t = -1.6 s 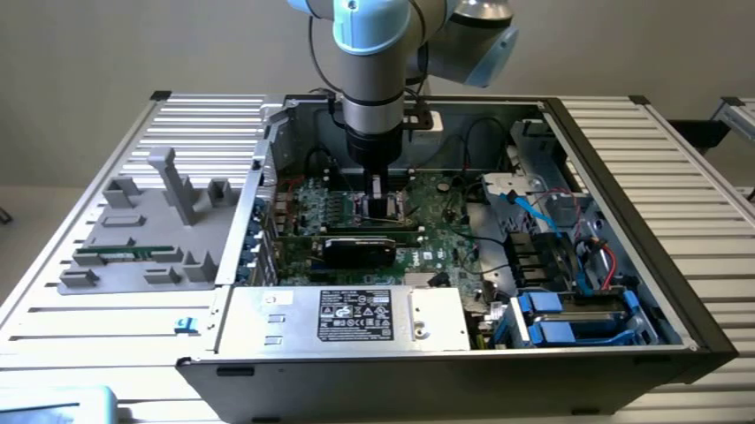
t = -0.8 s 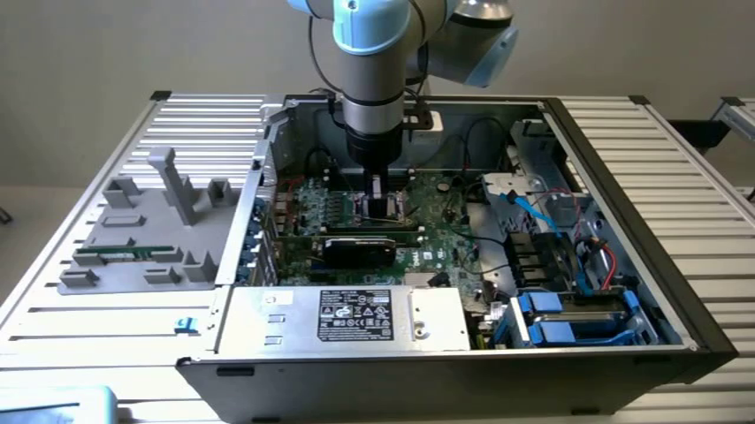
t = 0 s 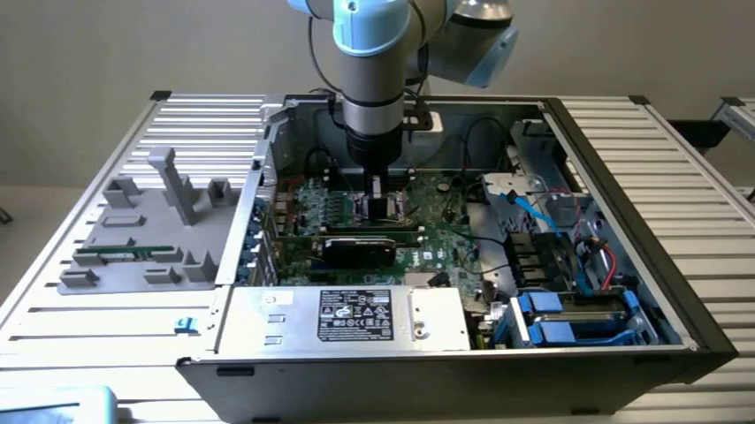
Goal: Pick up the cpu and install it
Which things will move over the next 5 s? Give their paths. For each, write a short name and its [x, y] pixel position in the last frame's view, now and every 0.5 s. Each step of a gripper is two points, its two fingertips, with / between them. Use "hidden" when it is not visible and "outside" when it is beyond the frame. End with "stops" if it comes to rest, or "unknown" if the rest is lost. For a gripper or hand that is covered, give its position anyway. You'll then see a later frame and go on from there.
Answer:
gripper: [377, 221]/[375, 196] [377, 218]/[375, 193] [377, 210]/[376, 185] [378, 201]/[376, 176] [378, 191]/[377, 166] [379, 181]/[377, 156] [382, 171]/[380, 145] stops

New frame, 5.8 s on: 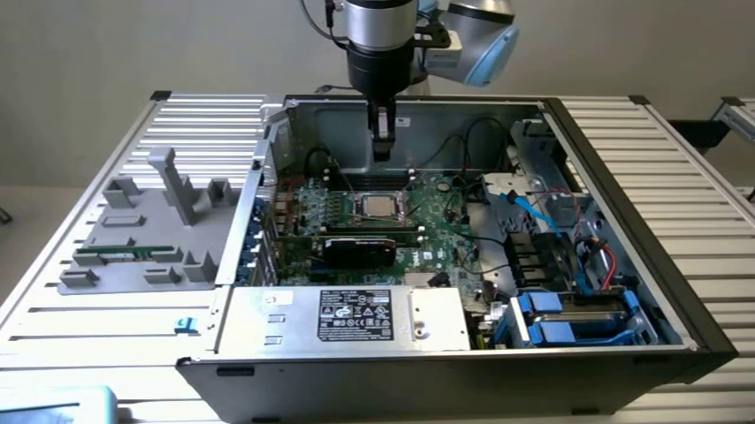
gripper: [382, 160]/[381, 156] [384, 158]/[384, 157] [399, 158]/[399, 157] [414, 158]/[414, 158] [424, 160]/[424, 159] [434, 160]/[434, 160] [437, 162]/[437, 162] [440, 165]/[440, 165] [442, 169]/[442, 169] [445, 173]/[445, 173] [447, 178]/[447, 178]

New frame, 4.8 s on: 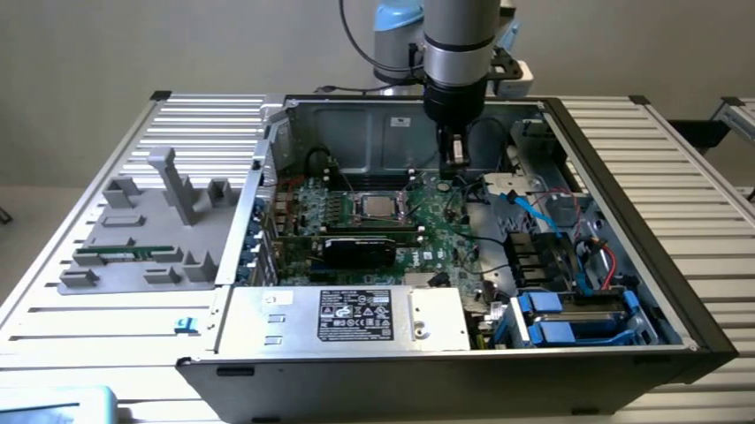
metal CPU socket retention plate: [403, 200] [403, 200] [403, 200] [403, 200] [401, 198] [398, 197] [393, 197] [389, 198] [384, 200] stops
gripper: [447, 176]/[447, 176] [446, 181]/[446, 180] [441, 183]/[441, 183] [432, 183]/[432, 183] [422, 182]/[422, 182] [413, 182]/[413, 181] [402, 182]/[402, 181] [390, 182]/[390, 182] [376, 183]/[376, 183] [365, 187]/[365, 186] [362, 191]/[362, 190]

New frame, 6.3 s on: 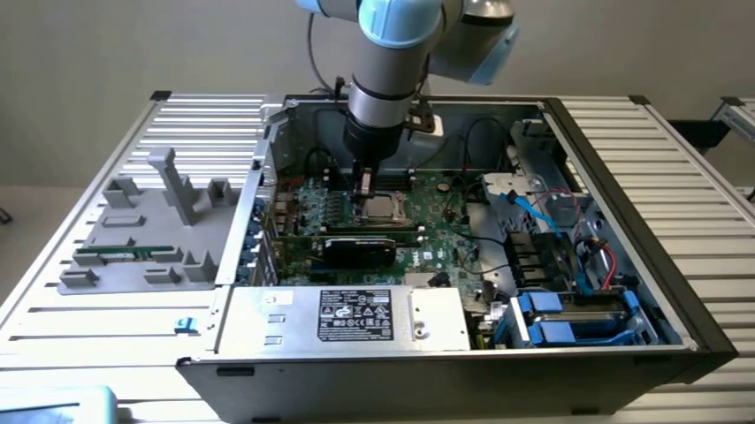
gripper: [358, 201]/[358, 200] [357, 202]/[357, 202] [356, 203]/[356, 202] [355, 203]/[355, 203] [351, 203]/[351, 203] [345, 199]/[345, 199] [336, 189]/[336, 189] [329, 179]/[329, 178] [325, 172]/[325, 171] [324, 161]/[324, 160] [323, 154]/[323, 154]

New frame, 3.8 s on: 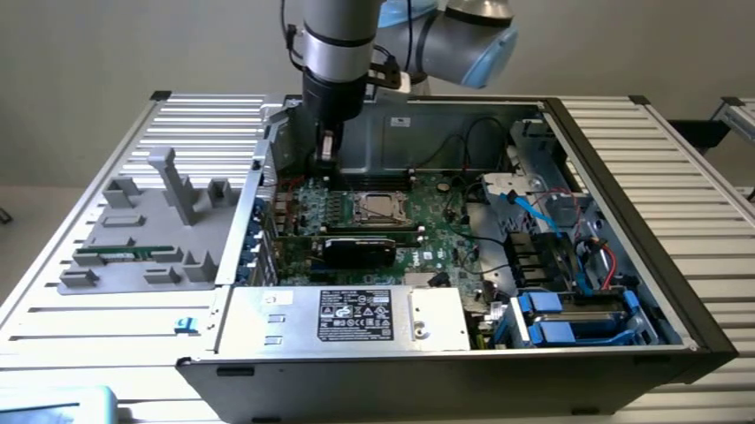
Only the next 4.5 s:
gripper: [326, 174]/[326, 174] [324, 166]/[324, 166] [323, 156]/[323, 156] [323, 150]/[323, 149] [324, 141]/[324, 141] [323, 136]/[323, 136] stops

